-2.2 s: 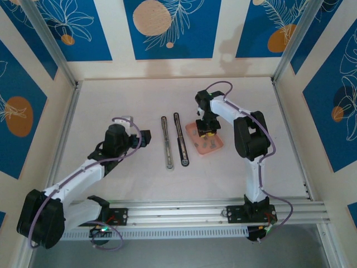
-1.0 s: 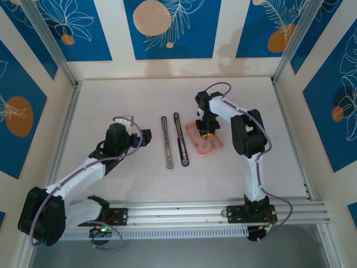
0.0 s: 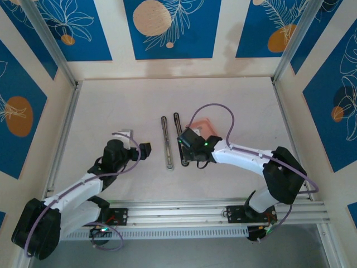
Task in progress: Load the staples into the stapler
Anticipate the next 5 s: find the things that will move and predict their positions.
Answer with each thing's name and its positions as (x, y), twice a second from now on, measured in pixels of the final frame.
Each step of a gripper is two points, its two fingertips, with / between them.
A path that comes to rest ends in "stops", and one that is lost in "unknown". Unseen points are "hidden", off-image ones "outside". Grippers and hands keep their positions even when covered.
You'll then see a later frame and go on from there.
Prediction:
robot's left gripper: (130, 141)/(148, 143) (130, 144)/(147, 146) (130, 144)/(147, 145) (130, 143)/(147, 145) (130, 143)/(147, 145) (130, 144)/(147, 145) (130, 143)/(148, 145) (133, 135)/(151, 137) (135, 132)/(153, 134) (136, 132)/(154, 134) (135, 130)/(153, 132)
robot's right gripper: (190, 152)/(192, 152) (184, 156)/(186, 155) (184, 152)/(187, 152) (185, 151)/(187, 150) (184, 152)/(186, 151) (184, 153)/(187, 153) (185, 148)/(192, 147) (205, 140)/(212, 141) (202, 142)/(208, 143) (204, 144)/(207, 145) (201, 136)/(204, 136)

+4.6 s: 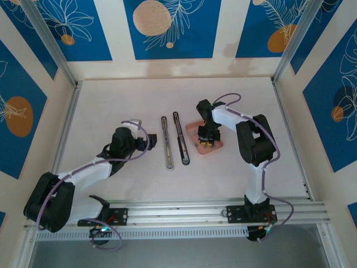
silver staple strip: (205, 146) hidden hidden hidden hidden hidden hidden (169, 157) (170, 157) (172, 157) (173, 156)
robot's left gripper: (137, 132)/(154, 135) (134, 130)/(152, 133) (128, 145)/(146, 148) (125, 148)/(143, 150) (125, 147)/(143, 150) (125, 148)/(143, 151) (125, 148)/(143, 151) (125, 149)/(143, 151) (121, 142)/(139, 141) (121, 139)/(138, 137) (121, 137)/(138, 135)
robot's right gripper: (204, 144)/(207, 144) (197, 135)/(200, 136) (177, 153)/(179, 153) (169, 156)/(171, 156) (168, 158)/(171, 158) (169, 160)/(171, 159) (169, 162)/(173, 161) (165, 146)/(173, 145) (163, 129)/(173, 128) (160, 128)/(168, 127) (157, 132)/(161, 130)

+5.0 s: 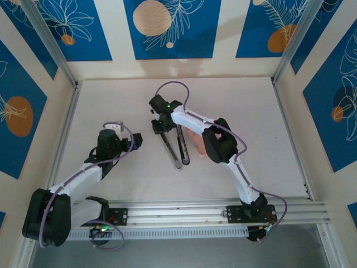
beige stapler: (168, 146) (175, 156) (182, 163) (185, 166) (180, 167) (174, 168) (161, 166) (156, 168) (156, 169) (159, 169) (162, 169)
silver staple strip: (173, 156) (186, 167) (196, 170) (201, 169) (195, 169) (188, 170) (171, 168) (165, 170) (165, 171) hidden hidden
robot's left gripper: (121, 137)/(138, 135) (128, 131)/(142, 134) (148, 129)/(154, 143) (154, 143)/(155, 159) (159, 152)/(159, 164) (155, 159)/(155, 162) (143, 154)/(142, 158) (140, 157)/(139, 161) (140, 157)/(139, 161) (143, 157)/(142, 161) (167, 160)/(167, 164)
robot's right gripper: (157, 132)/(162, 130) (160, 144)/(163, 142) (166, 155)/(167, 152) (167, 161)/(168, 157) (163, 162)/(163, 158) (163, 163)/(164, 152) (173, 160)/(180, 159) (180, 170)/(186, 172) (175, 171)/(180, 173) (174, 172)/(176, 173) (174, 171)/(176, 172)

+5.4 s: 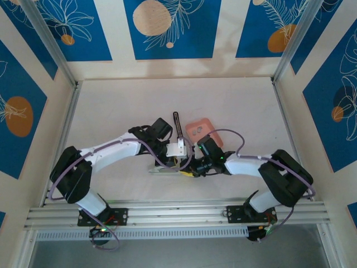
black stapler: (181, 139) (181, 139) (181, 139) (181, 139) (181, 139) (181, 139) (181, 140) (181, 142) (182, 157) (187, 162) (183, 164)
beige stapler: (165, 169) (167, 170) (167, 170) (160, 165) (128, 152) (122, 151) stops
silver staple strip: hidden hidden hidden hidden (184, 152) (184, 152) (184, 152) (187, 154) (191, 166) (202, 167) (196, 167)
robot's left gripper: (175, 161)/(175, 164) (181, 166)/(181, 169) (182, 168)/(182, 171) (173, 157)/(173, 160) (135, 139)/(137, 141) (126, 137)/(130, 139) (124, 130)/(134, 135) (123, 124)/(135, 128) (131, 124)/(142, 132) (145, 134)/(148, 146) (156, 150)/(156, 161)
robot's right gripper: (179, 170)/(183, 172) (196, 167)/(201, 170) (199, 169)/(204, 172) (194, 162)/(200, 164) (174, 138)/(184, 138) (170, 128)/(181, 125) (172, 121)/(182, 118) (170, 125)/(175, 123) (165, 138)/(168, 136) (165, 152)/(166, 148) (161, 160)/(161, 155)

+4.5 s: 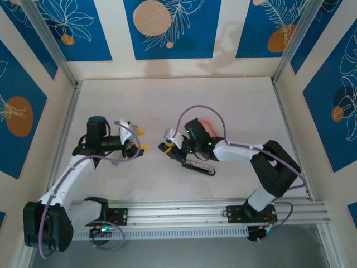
black stapler: (187, 162) (183, 164) (177, 166) (168, 167) (158, 168) (154, 167) (155, 167) (160, 167) (165, 167) (166, 167) (165, 162)
silver staple strip: (202, 167) (196, 167) (190, 168) (182, 169) (169, 170) (163, 171) (162, 171) (161, 170) hidden hidden hidden
robot's left gripper: (144, 133)/(148, 146) (156, 150)/(156, 161) (158, 156)/(158, 159) (152, 155)/(151, 159) (142, 156)/(141, 160) (139, 157)/(139, 160) (149, 156)/(148, 160) (168, 160)/(168, 163) (178, 162)/(177, 166) (180, 168)/(180, 171) (178, 155)/(179, 158)
robot's right gripper: (165, 152)/(166, 148) (161, 160)/(161, 155) (159, 161)/(159, 157) (170, 154)/(175, 148) (177, 164)/(183, 165) (174, 172)/(178, 173) (170, 172)/(173, 173) (171, 170)/(174, 171) (187, 168)/(192, 170) (197, 169)/(203, 172) (200, 168)/(205, 171)

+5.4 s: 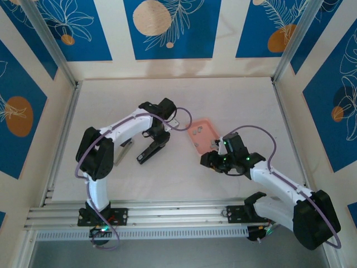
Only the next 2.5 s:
robot's left gripper: (160, 139)/(163, 142) (131, 111)/(149, 121) (95, 134)/(116, 135) (104, 131)/(123, 132) (103, 127)/(122, 127) (103, 128)/(122, 127)
robot's right gripper: (200, 162)/(206, 164) (214, 131)/(229, 137) (229, 129)/(246, 131) (230, 129)/(248, 128) (227, 128)/(245, 126) (224, 123)/(241, 122)

